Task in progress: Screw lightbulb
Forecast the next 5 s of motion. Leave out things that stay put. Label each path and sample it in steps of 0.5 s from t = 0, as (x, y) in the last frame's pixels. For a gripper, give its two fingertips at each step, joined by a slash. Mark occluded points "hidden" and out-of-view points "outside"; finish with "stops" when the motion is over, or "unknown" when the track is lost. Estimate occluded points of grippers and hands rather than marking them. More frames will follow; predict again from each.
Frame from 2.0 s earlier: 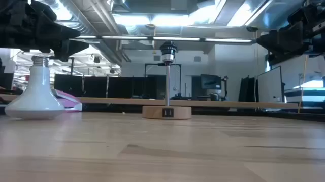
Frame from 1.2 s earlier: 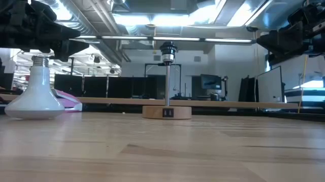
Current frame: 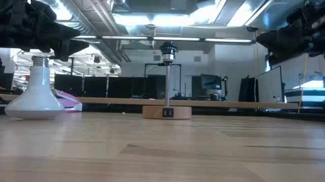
white lightbulb: (36, 89) (36, 89) (36, 89) (36, 89) (36, 89) (36, 89) (36, 89) (36, 89) (36, 89) (35, 89) (70, 63)
robot's left gripper: (89, 46)/(81, 37) (89, 44)/(81, 37) (89, 47)/(81, 35) (88, 48)/(81, 36) (88, 48)/(81, 36) (88, 48)/(81, 36) (88, 48)/(81, 36) (89, 48)/(82, 36) (89, 48)/(82, 37) (89, 48)/(82, 36) (88, 41)/(84, 27)
robot's right gripper: (259, 40)/(256, 42) (250, 29)/(249, 33) (216, 27)/(216, 30) (163, 24)/(163, 26) (118, 35)/(122, 42) (66, 54)/(80, 62) (38, 74)/(58, 80) (28, 83)/(49, 87) (29, 86)/(49, 89) (32, 82)/(44, 84) (63, 54)/(68, 56)

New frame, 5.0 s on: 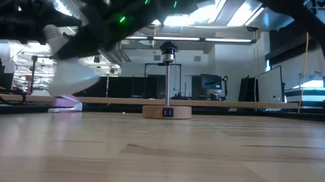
white lightbulb: (70, 63) (143, 86) (142, 88) (140, 89) (139, 89) (138, 83) (136, 46) (137, 2) hidden hidden hidden
robot's left gripper: (88, 41)/(84, 27) (87, 59)/(87, 47) (108, 74)/(114, 62) (118, 83)/(126, 72) (121, 79)/(126, 71) (120, 80)/(122, 76) (120, 36)/(121, 30) outside outside outside outside
robot's right gripper: (63, 54)/(68, 56) (138, 82)/(137, 81) (133, 84)/(135, 81) (132, 83)/(133, 80) (131, 82)/(133, 80) (131, 81)/(133, 77) (183, 31)/(179, 35) outside/(184, 13) outside outside outside

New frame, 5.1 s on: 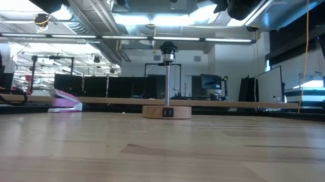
white lightbulb: hidden hidden hidden hidden (190, 3) (188, 7) hidden hidden hidden hidden (173, 0)
lamp with round wooden base: (167, 82) (167, 82) (167, 82) (167, 82) (167, 82) (167, 79) (169, 64) (170, 49) (170, 48) (170, 50) (165, 52)
robot's left gripper: outside outside (144, 50)/(151, 46) (160, 83)/(169, 81) (164, 94)/(174, 95) (170, 95)/(171, 95) (176, 73)/(176, 73) (176, 58)/(176, 58) (176, 59)/(176, 58) (176, 61)/(176, 60) (170, 63)/(170, 62)
robot's right gripper: outside outside outside outside (183, 4)/(184, 9) (179, 12)/(179, 17) outside outside outside outside (161, 10)/(163, 16)

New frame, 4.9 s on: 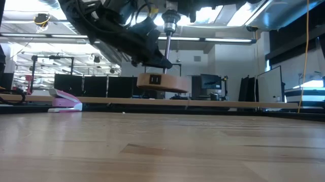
white lightbulb: (173, 0) hidden hidden (170, 7) (164, 18) (167, 16) (167, 15) (167, 14) (169, 13) (171, 8) (171, 9)
lamp with round wooden base: (165, 54) (166, 43) (165, 47) (163, 68) (166, 79) (166, 78) (166, 78) (166, 77) (167, 77) (171, 76) (171, 76)
robot's left gripper: (170, 63)/(171, 63) (171, 51)/(171, 51) (172, 50)/(173, 50) (170, 79)/(171, 79) (170, 90)/(171, 90) (169, 90)/(170, 90) (170, 90)/(171, 90) (170, 89)/(171, 89) (172, 90)/(173, 90) (177, 90)/(177, 90) (176, 92)/(176, 92)
robot's right gripper: (162, 9)/(163, 15) (163, 5)/(167, 11) outside/(165, 4) (159, 28)/(164, 32) (156, 44)/(161, 46) (155, 45)/(162, 47) (157, 40)/(165, 44) (161, 31)/(169, 36) (175, 24)/(179, 30) (184, 11)/(177, 24) (178, 12)/(168, 22)

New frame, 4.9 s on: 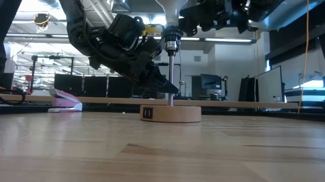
white lightbulb: (171, 9) (171, 9) (170, 9) (168, 10) (170, 3) (170, 0) hidden hidden hidden hidden hidden
lamp with round wooden base: (171, 76) (170, 76) (170, 76) (166, 73) (169, 67) (171, 63) (174, 60) (176, 56) (177, 53) stops
robot's left gripper: (176, 92)/(176, 92) (175, 93)/(175, 93) (175, 94)/(175, 94) (171, 85)/(172, 85) (176, 77)/(177, 77) (176, 75)/(177, 75) (179, 74)/(179, 73) (183, 73)/(183, 73) stops
robot's right gripper: (179, 13)/(170, 23) (173, 9)/(163, 19) (168, 19)/(164, 23) (163, 25)/(165, 28) (161, 21)/(166, 25) (159, 21)/(166, 27) (168, 11)/(173, 19) (191, 2)/(188, 13) outside outside outside

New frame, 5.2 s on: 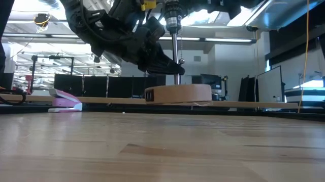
lamp with round wooden base: (177, 54) (170, 52) (167, 50) (167, 49) (168, 48) (171, 45) (172, 43) (172, 40) (171, 43) (170, 45) (169, 47)
robot's left gripper: (183, 72)/(182, 71) (174, 68)/(174, 67) (176, 57)/(177, 57) (172, 64)/(173, 64) (173, 63)/(173, 62) (175, 62)/(176, 61) (179, 53)/(179, 53) (177, 58)/(177, 58) (175, 62)/(175, 61) stops
robot's right gripper: outside (159, 3)/(160, 8) (159, 8)/(164, 11) (155, 7)/(159, 10) (151, 4)/(160, 10) outside outside outside outside outside outside

